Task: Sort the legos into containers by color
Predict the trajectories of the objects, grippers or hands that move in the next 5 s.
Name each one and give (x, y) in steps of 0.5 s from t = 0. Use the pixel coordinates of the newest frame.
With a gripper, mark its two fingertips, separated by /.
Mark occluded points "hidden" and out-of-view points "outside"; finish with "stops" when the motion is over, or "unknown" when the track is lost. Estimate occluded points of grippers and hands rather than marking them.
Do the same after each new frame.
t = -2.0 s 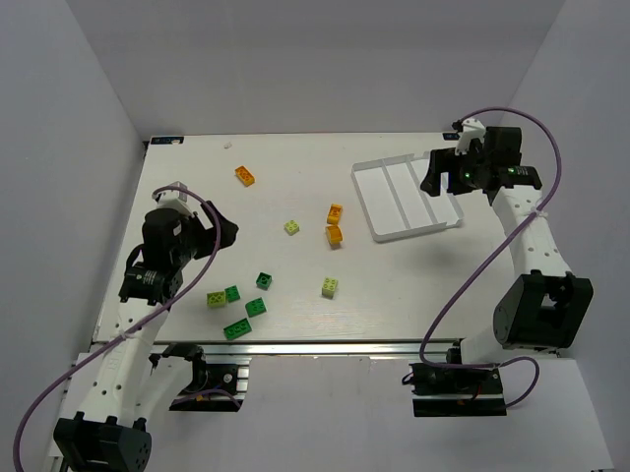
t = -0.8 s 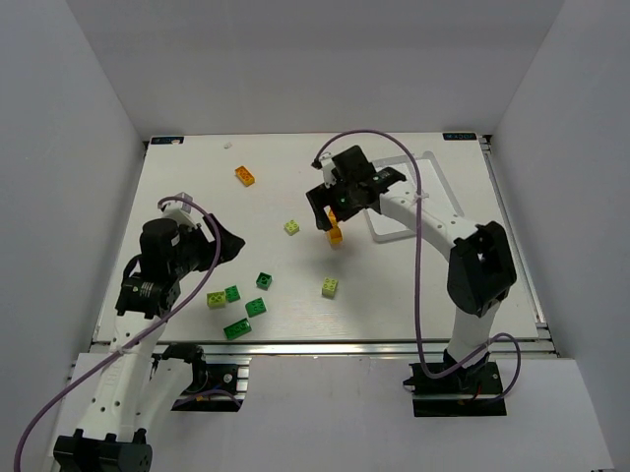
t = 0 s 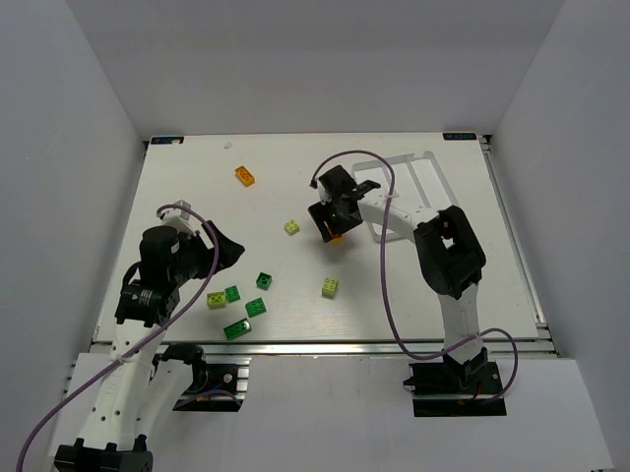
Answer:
rounded orange lego with red print: (334, 235) (326, 224) (357, 195) (373, 186) (370, 197) (370, 197) (370, 197) (370, 197) (370, 197) (370, 197) hidden
orange rectangular lego: (245, 176) (245, 176) (245, 176) (245, 176) (245, 176) (245, 176) (250, 177) (273, 178) (350, 188) (385, 205) (386, 207)
robot's left gripper: (219, 256)/(242, 247) (218, 260)/(241, 249) (226, 251)/(248, 239) (246, 235)/(266, 223) (227, 190)/(249, 178) (234, 183)/(255, 172) (238, 180)/(252, 171) (276, 174)/(285, 170) (384, 180)/(392, 178) (373, 195)/(388, 191) (291, 178)/(304, 169)
robot's right gripper: (325, 240)/(344, 230) (322, 228)/(330, 223) (368, 182)/(378, 180) (369, 188)/(384, 182) (366, 181)/(387, 167) (362, 200)/(378, 183) (364, 197)/(381, 180) (381, 188)/(387, 183) (404, 176)/(404, 176) (396, 182)/(412, 174) (361, 203)/(368, 198)

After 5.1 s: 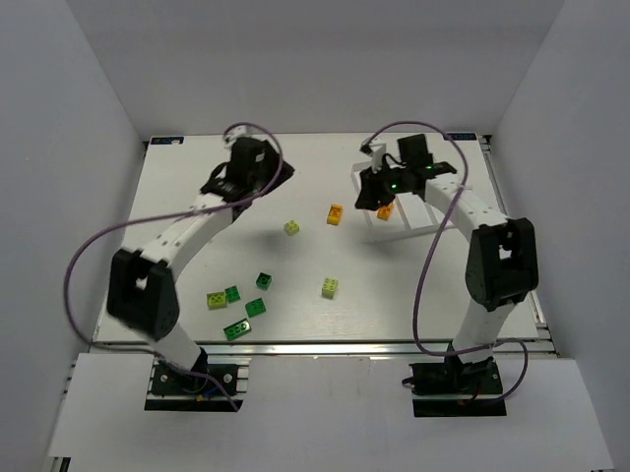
orange rectangular lego: (335, 214) (335, 214) (334, 215) (346, 206) (378, 177) (381, 189) (380, 188) (380, 188) (380, 188) (380, 188) hidden
lime rectangular lego: (217, 299) (217, 299) (217, 299) (217, 299) (217, 299) hidden (217, 299) (225, 286) (301, 194) (386, 184) (413, 190)
robot's left gripper: (279, 180)/(295, 170) (216, 263)/(233, 245) (202, 290)/(217, 268) (203, 313)/(217, 291) (205, 320)/(221, 293) (207, 317)/(222, 289) (210, 311)/(219, 285) (212, 293)/(217, 282) (303, 192)/(310, 186) (410, 185)/(415, 182) (413, 189)/(422, 185)
robot's right gripper: (356, 206)/(363, 200) (326, 206)/(349, 204) (329, 214)/(348, 214) (334, 213)/(341, 212) (381, 173)/(389, 171) (375, 187)/(396, 179) (378, 175)/(398, 165) (382, 184)/(398, 175) (409, 175)/(410, 175) (431, 174)/(435, 173) (434, 175)/(443, 174)

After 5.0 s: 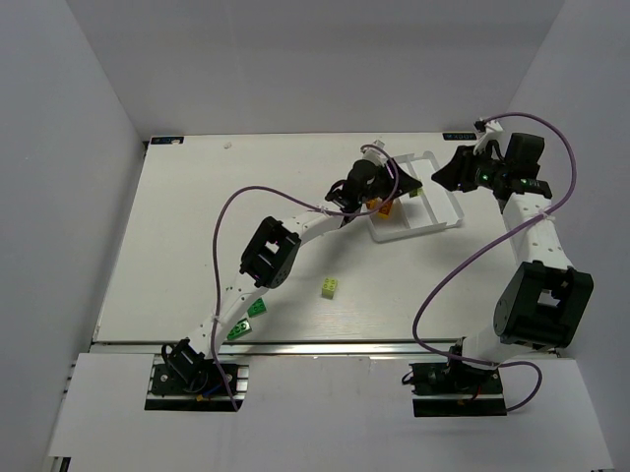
lime rectangular lego: (414, 190) (418, 207) (418, 207) hidden (418, 207) (418, 207) hidden (418, 207) stops
lime square lego: (330, 285) (330, 285) (330, 285) (330, 285) (330, 285) (330, 284) (310, 248) (318, 230) (320, 220) (322, 214) (328, 204)
lime rectangular lego: (329, 289) (329, 289) (329, 289) (329, 289) (329, 289) (329, 288) (308, 252) (315, 234) (315, 225) stops
robot's left gripper: (412, 188)/(421, 184) (409, 182)/(412, 180) (283, 154)/(304, 145) (233, 258)/(250, 244) (232, 269)/(249, 255) (234, 272)/(251, 257) (264, 256)/(283, 247) (289, 225)/(307, 228) (306, 224)/(319, 229) (313, 220)/(319, 222) (312, 218)/(318, 220)
robot's right gripper: (433, 176)/(443, 174) (415, 208)/(420, 192) (374, 278)/(359, 249) (351, 284)/(331, 266) (342, 292)/(320, 278) (336, 290)/(326, 284) (314, 253)/(307, 244) (318, 233)/(316, 229) (316, 223)/(313, 221) (319, 218)/(316, 216) (325, 213)/(322, 211)

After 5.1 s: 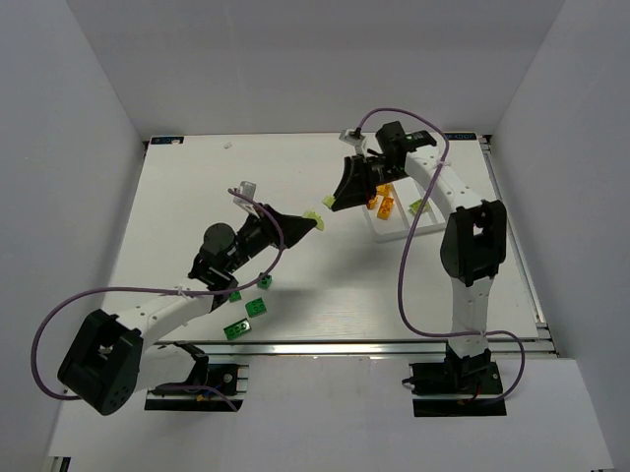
lime square lego: (330, 202) (379, 181) (412, 179) (414, 192) (413, 191) (413, 191) (413, 191) hidden (413, 191) (413, 191) hidden
lime rectangular lego: (313, 220) (324, 205) (363, 182) (391, 176) (404, 183) (409, 201) (407, 202) (407, 202) hidden (407, 202) hidden
robot's left gripper: (309, 218)/(315, 219) (316, 205)/(322, 206) (360, 181)/(365, 180) (390, 176)/(396, 173) (400, 179)/(407, 177) (405, 197)/(416, 194) (360, 165)/(360, 165) (231, 219)/(254, 201) (209, 285)/(229, 260) (207, 298)/(229, 274) (212, 302)/(237, 283)
robot's right gripper: (330, 208)/(327, 206) (375, 191)/(380, 187) (411, 181)/(420, 177) (405, 187)/(423, 180) (450, 155)/(459, 154) (428, 174)/(444, 171) (404, 183)/(411, 175) (308, 226)/(318, 209) (287, 236)/(303, 221) (288, 231)/(295, 225) (344, 184)/(352, 179)

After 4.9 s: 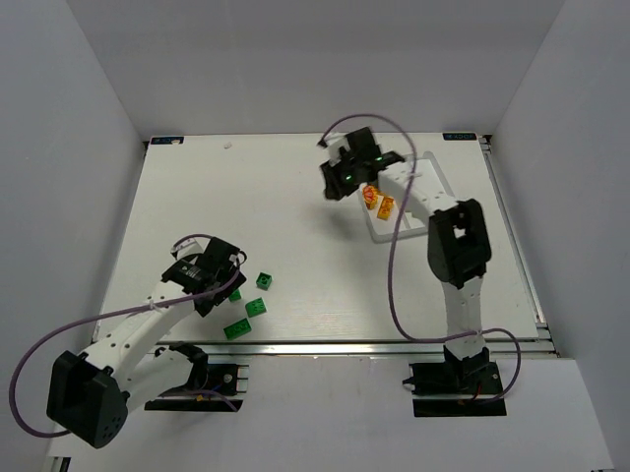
dark green square lego: (233, 293) (233, 293) (234, 293) (248, 283) (336, 195) (410, 186) (423, 176) hidden hidden (432, 168) (440, 172)
robot's left gripper: (211, 303)/(236, 283) (215, 300)/(241, 286) (223, 294)/(244, 283) (234, 288)/(245, 283) (344, 185)/(352, 182) (422, 182)/(427, 181) (417, 170)/(423, 165) (416, 169)/(422, 163) (419, 172)/(423, 165) (416, 171)/(420, 164) (404, 162)/(413, 153)
robot's right gripper: (327, 196)/(335, 191) (394, 186)/(403, 183) (398, 181)/(418, 173) (403, 164)/(427, 158) (431, 167)/(431, 167) (448, 158)/(448, 158) (437, 180)/(456, 175) (425, 187)/(443, 178) (417, 178)/(432, 170) (416, 176)/(421, 173) (438, 170)/(444, 167)

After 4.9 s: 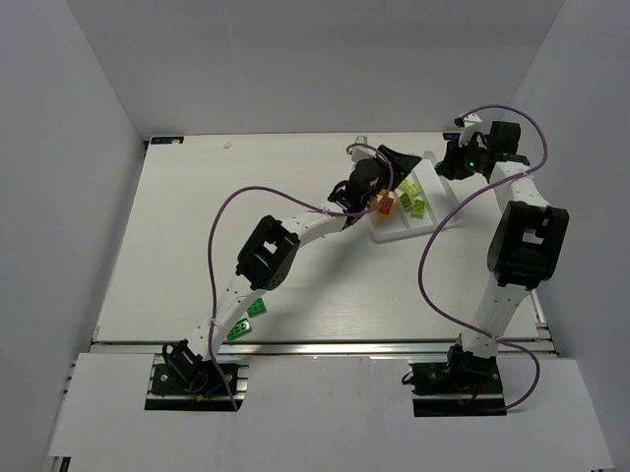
dark green square lego: (441, 168) (436, 191) (434, 200) (434, 200) (434, 200) (434, 200) (434, 200) hidden (434, 200) stops
dark green square lego: hidden (264, 281) (264, 281) (264, 281) (264, 281) (265, 278) (268, 266) (356, 190) (428, 180) (440, 188) (442, 190)
robot's left gripper: (408, 168)/(418, 157) (346, 180)/(361, 174) (270, 260)/(293, 248) (214, 279)/(227, 264) (204, 284)/(216, 268) (211, 311)/(221, 296) (231, 313)/(247, 300) (249, 288)/(270, 288) (256, 283)/(278, 288) (255, 288)/(280, 294) (250, 295)/(274, 305)
robot's right gripper: (437, 170)/(443, 168) (432, 187)/(444, 184) (418, 191)/(430, 178) (310, 274)/(306, 247) (270, 294)/(271, 268) (265, 288)/(268, 270) (269, 272)/(271, 263) (365, 195)/(372, 188) (430, 182)/(438, 177) (434, 190)/(452, 181) (432, 175)/(455, 165)

